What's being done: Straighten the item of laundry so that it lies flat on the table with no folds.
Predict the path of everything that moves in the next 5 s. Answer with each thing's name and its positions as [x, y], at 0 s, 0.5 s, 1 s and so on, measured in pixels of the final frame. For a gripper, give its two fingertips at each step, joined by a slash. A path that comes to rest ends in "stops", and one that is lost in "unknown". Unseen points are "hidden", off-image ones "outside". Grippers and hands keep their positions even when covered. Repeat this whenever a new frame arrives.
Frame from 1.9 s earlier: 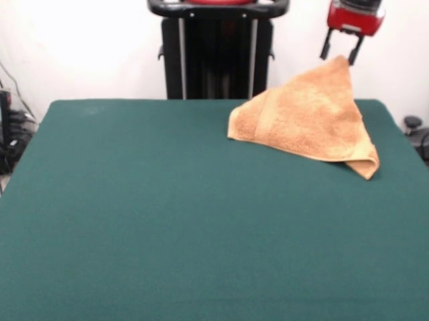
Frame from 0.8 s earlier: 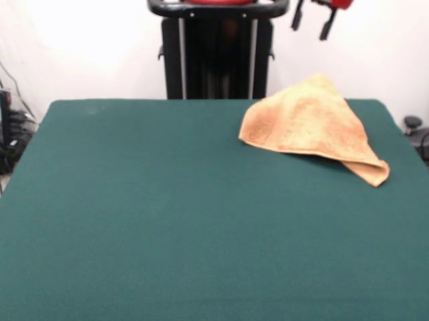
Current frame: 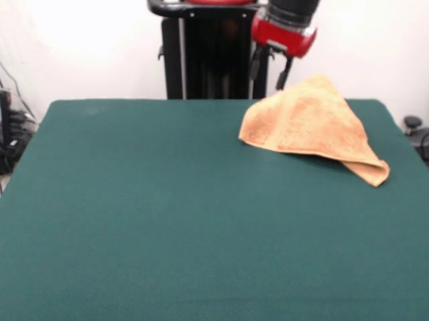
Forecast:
gripper: [275, 89]/[254, 80] [269, 115]/[249, 108] [263, 128]/[245, 120] [260, 136]/[242, 129] [254, 135]/[254, 135] stops

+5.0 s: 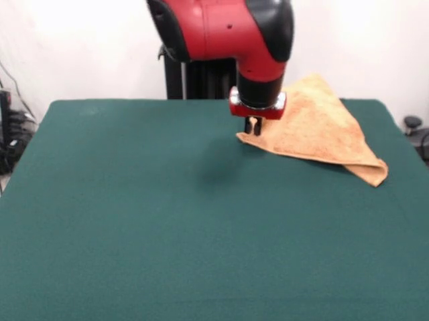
orange towel: [312, 128] [311, 129] [311, 129] [310, 129] [310, 129] [308, 131] [306, 133] [306, 133] [305, 134] [303, 136] [301, 145]
gripper: [253, 137]/[253, 137] [253, 137]/[253, 137] [253, 137]/[253, 137] [253, 137]/[253, 137] [252, 138]/[252, 138] [251, 142]/[251, 142] [249, 147]/[249, 147] [249, 148]/[249, 148] [249, 148]/[249, 148] [249, 151]/[249, 151] [246, 167]/[246, 167]

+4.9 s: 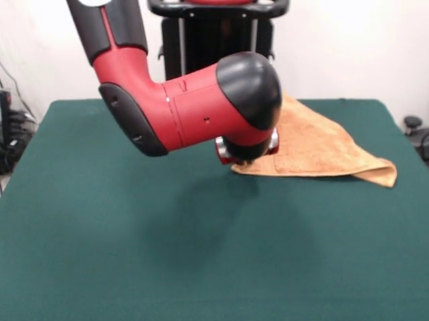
orange towel: [301, 143] [299, 150] [292, 160] [286, 170] [279, 181] [277, 180] [271, 162] [273, 119] [289, 77] [258, 70] [276, 68]
gripper: [247, 164]/[247, 164] [246, 170]/[246, 170] [241, 171]/[241, 171] [236, 173]/[236, 173] [231, 186]/[231, 186] [228, 186]/[228, 186] [243, 114]/[243, 114] outside outside outside outside

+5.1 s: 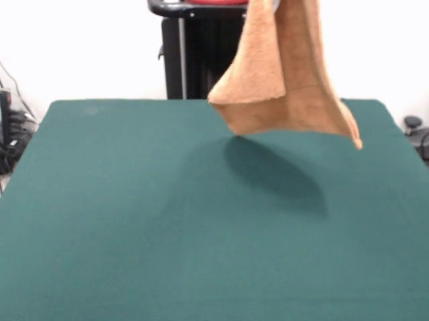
orange towel: [282, 68] [296, 58] [300, 65] [294, 94] [299, 133] [300, 144] [300, 144] [300, 144] [299, 146] [293, 151] [293, 152]
gripper: outside outside outside outside [313, 37]/[297, 36] [317, 50]/[290, 48] [327, 58]/[301, 57] [329, 86]/[305, 86] [319, 115]/[296, 115] [307, 121]/[284, 120] [322, 96]/[297, 95]

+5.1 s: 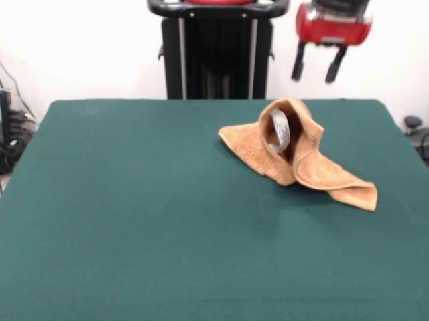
orange towel: [294, 152] [294, 152] [294, 152] [294, 152] [293, 157] [293, 158] [293, 159] [293, 159] [293, 160] stops
gripper: [326, 82]/[301, 80] [331, 39]/[306, 36] [330, 44]/[303, 41] [321, 83]/[293, 79] [310, 123]/[282, 119] [309, 137]/[281, 132] [312, 144]/[283, 140] [313, 146]/[284, 141] [313, 170]/[285, 166] [311, 191]/[284, 188] [319, 188]/[293, 185]

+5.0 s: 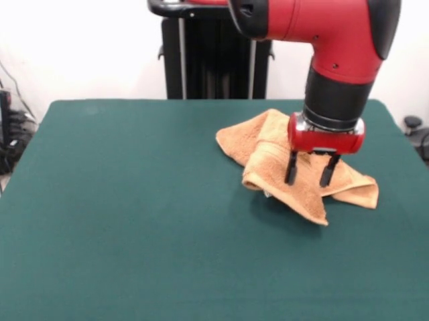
gripper: [319, 188]/[293, 185] [330, 186]/[305, 185] [317, 188]/[316, 188] [314, 186]/[314, 186] [325, 188]/[303, 186] [327, 188]/[303, 186] [325, 202]/[302, 200] [313, 206]/[310, 206] [312, 206]/[312, 206] [312, 207]/[312, 207] [313, 211]/[313, 210]

